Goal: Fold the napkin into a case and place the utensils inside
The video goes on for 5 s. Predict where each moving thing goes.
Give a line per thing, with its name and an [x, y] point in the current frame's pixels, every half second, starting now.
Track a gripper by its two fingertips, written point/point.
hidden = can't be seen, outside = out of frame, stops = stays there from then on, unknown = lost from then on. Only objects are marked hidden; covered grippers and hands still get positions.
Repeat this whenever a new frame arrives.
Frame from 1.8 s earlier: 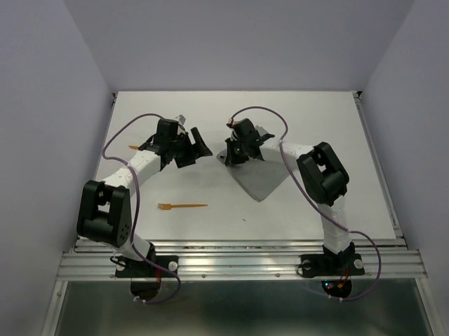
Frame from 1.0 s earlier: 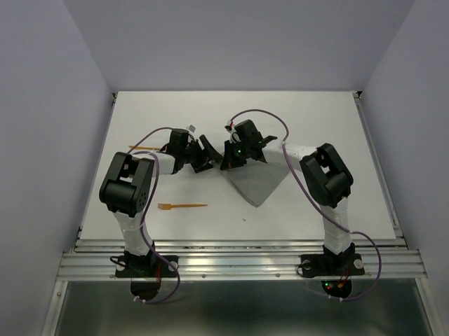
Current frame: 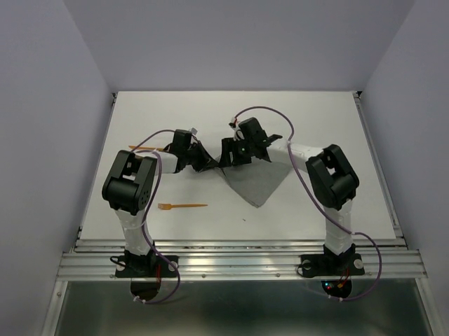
grey cloth napkin: [255, 167] [255, 167] [255, 168] [253, 168] [250, 169] [250, 166] [249, 165] stops
robot's left gripper: [218, 164]/[218, 164] [218, 165]/[218, 165] [218, 165]/[218, 165] [218, 164]/[218, 164] [211, 164]/[216, 159] [203, 161]/[210, 154] [202, 159]/[208, 154] [203, 158]/[208, 155] [207, 160]/[213, 157] [213, 157]/[216, 156] [215, 157]/[217, 156]
robot's right gripper: [219, 166]/[231, 165] [218, 171]/[232, 159] [215, 177]/[228, 165] [221, 169]/[221, 169] [217, 170]/[217, 170] [218, 164]/[218, 164] [215, 168]/[215, 168] [214, 168]/[214, 168] [217, 166]/[217, 166] stops

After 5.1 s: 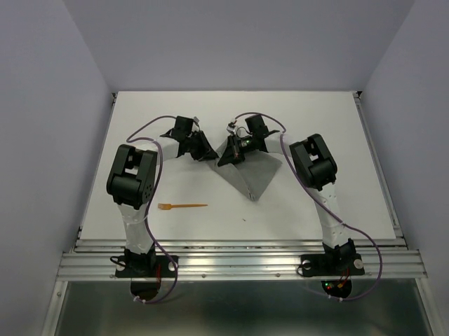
grey cloth napkin: [246, 165] [246, 165] [246, 165] [246, 165] [245, 164] [244, 163] [242, 162] [241, 162] [241, 161] [240, 157] [241, 154]
robot's left gripper: [215, 157]/[217, 155] [216, 156]/[218, 155] [216, 156]/[218, 155] [216, 156]/[218, 155] [216, 156]/[218, 155] [214, 156]/[216, 154] [211, 156]/[213, 154] [211, 156]/[213, 154] [207, 145]/[211, 143] [211, 147]/[214, 146] [213, 150]/[215, 149]
robot's right gripper: [218, 166]/[218, 166] [217, 162]/[223, 167] [227, 176]/[235, 178] [240, 190]/[249, 191] [247, 193]/[247, 193] [246, 186]/[246, 186] [249, 187]/[249, 187] [249, 184]/[249, 184] [250, 183]/[250, 183] [251, 178]/[251, 178] [251, 173]/[251, 173]

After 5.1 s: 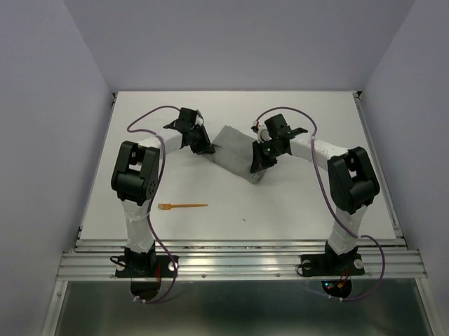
grey cloth napkin: [241, 153] [242, 152] [242, 152] [242, 152] [242, 158] [242, 164] [244, 170] [248, 176] stops
robot's left gripper: [213, 151]/[215, 150] [214, 152]/[215, 151] [215, 150]/[216, 150] [215, 151]/[217, 150] [215, 150]/[216, 150] [215, 151]/[216, 150] [217, 163]/[219, 162] [219, 164]/[221, 163] [220, 161]/[222, 160] [220, 161]/[221, 160] [213, 152]/[213, 152]
robot's right gripper: [251, 172]/[251, 172] [253, 169]/[253, 169] [255, 169]/[263, 168] [261, 167]/[261, 167] [257, 172]/[257, 172] [251, 182]/[251, 182] [249, 201]/[249, 201] [242, 180]/[242, 180] [231, 167]/[231, 167] [232, 164]/[232, 164] [231, 164]/[231, 164]

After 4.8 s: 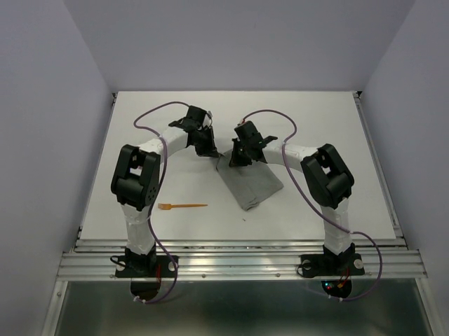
robot's left gripper: [218, 155]/[218, 155] [215, 149]/[215, 149] [223, 152]/[223, 152] [222, 151]/[222, 151] [216, 142]/[216, 142] [204, 137]/[204, 137] [205, 141]/[205, 141] [204, 144]/[204, 144] [204, 146]/[204, 146] [209, 147]/[209, 147] [214, 150]/[214, 150]
robot's right gripper: [231, 164]/[231, 164] [231, 164]/[231, 164] [231, 165]/[231, 165] [229, 153]/[237, 154] [219, 154]/[234, 152] [216, 158]/[230, 157] [217, 158]/[225, 158] [219, 156]/[220, 156] [220, 156]/[220, 156] [220, 153]/[220, 153] [218, 150]/[218, 150]

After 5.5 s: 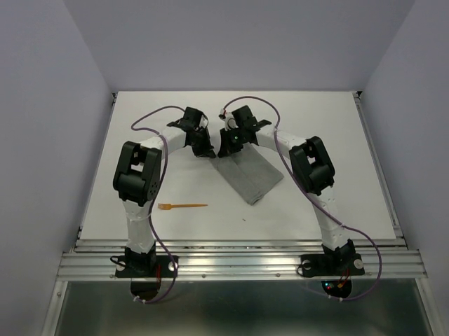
robot's right gripper: [219, 156]/[219, 156] [219, 156]/[219, 155] [229, 148]/[235, 146] [251, 185]/[251, 185] [241, 184]/[241, 184] [228, 175]/[228, 175] [228, 170]/[228, 170] [223, 157]/[223, 157] [224, 156]/[224, 156] [225, 149]/[225, 149] [224, 152]/[224, 152]

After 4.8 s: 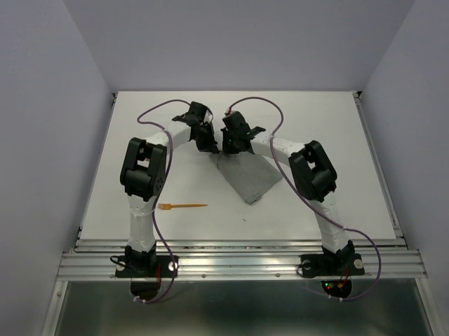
grey cloth napkin: [247, 170] [247, 170] [247, 170] [247, 170] [247, 170] [246, 172] [245, 174] [245, 177] [243, 178] [241, 179] [240, 178]
robot's right gripper: [225, 151]/[225, 151] [225, 150]/[225, 150] [254, 134]/[266, 134] [243, 143]/[256, 142] [239, 145]/[243, 144] [243, 147]/[243, 147] [237, 146]/[237, 146] [226, 152]/[226, 152] [223, 155]/[223, 155] stops

